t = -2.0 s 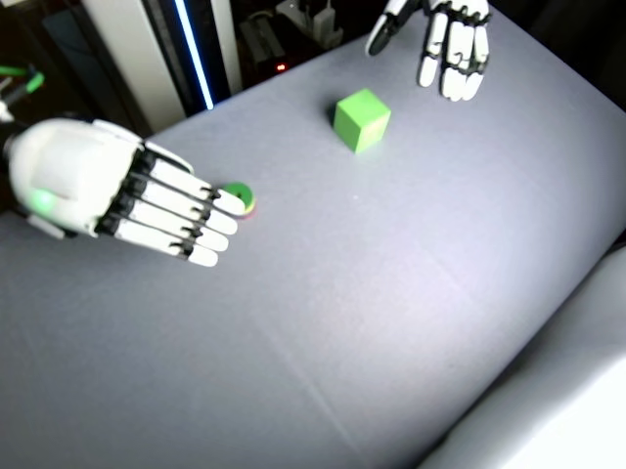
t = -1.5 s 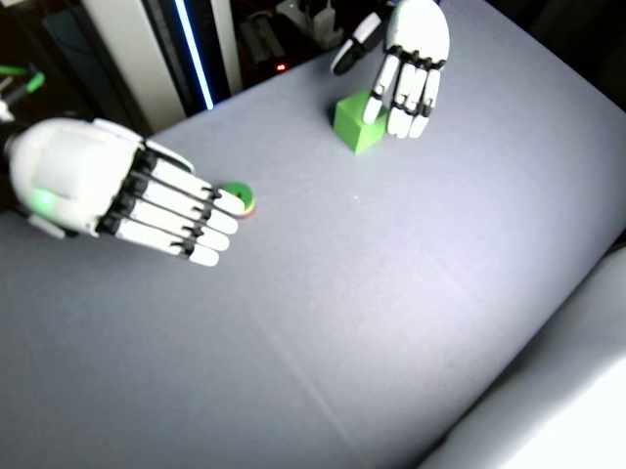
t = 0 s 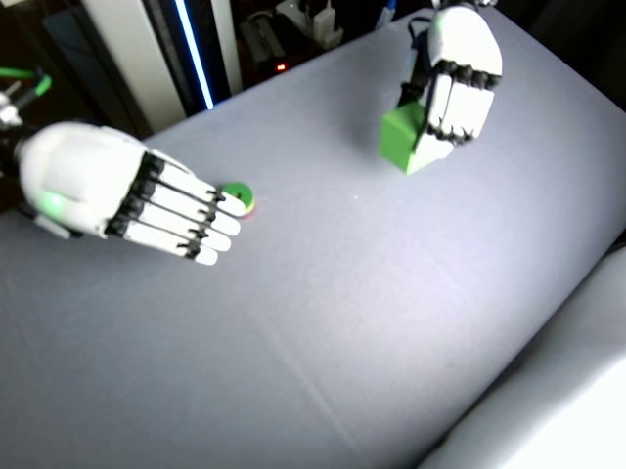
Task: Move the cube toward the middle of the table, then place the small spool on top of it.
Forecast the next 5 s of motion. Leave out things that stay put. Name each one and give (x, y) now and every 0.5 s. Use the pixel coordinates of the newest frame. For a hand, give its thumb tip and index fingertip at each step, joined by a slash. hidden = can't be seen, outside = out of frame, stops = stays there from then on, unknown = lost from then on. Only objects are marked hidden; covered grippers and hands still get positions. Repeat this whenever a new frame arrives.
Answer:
green cube: (411, 138) (397, 177) (387, 191) stops
left robot hand: (195, 181)/(244, 210) (196, 183)/(244, 212) (197, 184)/(245, 212) (198, 183)/(244, 211) (204, 177)/(252, 202) (217, 176)/(273, 182) (223, 185)/(279, 184) (224, 190)/(271, 194) (225, 193)/(260, 197) (226, 194)/(254, 199) (232, 197)/(260, 202)
right robot hand: (402, 109)/(423, 149) (390, 152)/(404, 200) (379, 168)/(394, 218) (374, 164)/(401, 218) (364, 130)/(420, 175) (373, 80)/(441, 103) (381, 61)/(446, 80) stops

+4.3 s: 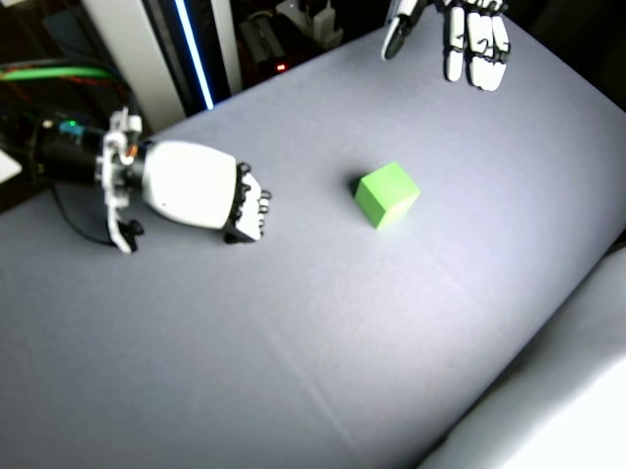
left robot hand: (226, 194)/(254, 199) (226, 193)/(253, 198) (242, 202)/(271, 208) (298, 193)/(326, 198) (354, 185)/(381, 188) (384, 176)/(412, 179) (386, 173)/(413, 171) (383, 179)/(411, 177) (383, 179)/(415, 179) (384, 178)/(438, 174) (391, 163)/(475, 149)
right robot hand: (386, 58)/(453, 79) (384, 59)/(451, 81) (384, 61)/(449, 83) (385, 61)/(448, 85) (386, 61)/(447, 86) (390, 54)/(455, 79) (394, 52)/(461, 74) (394, 52)/(461, 74) (394, 52)/(461, 74) (395, 52)/(463, 73) (397, 51)/(466, 72)

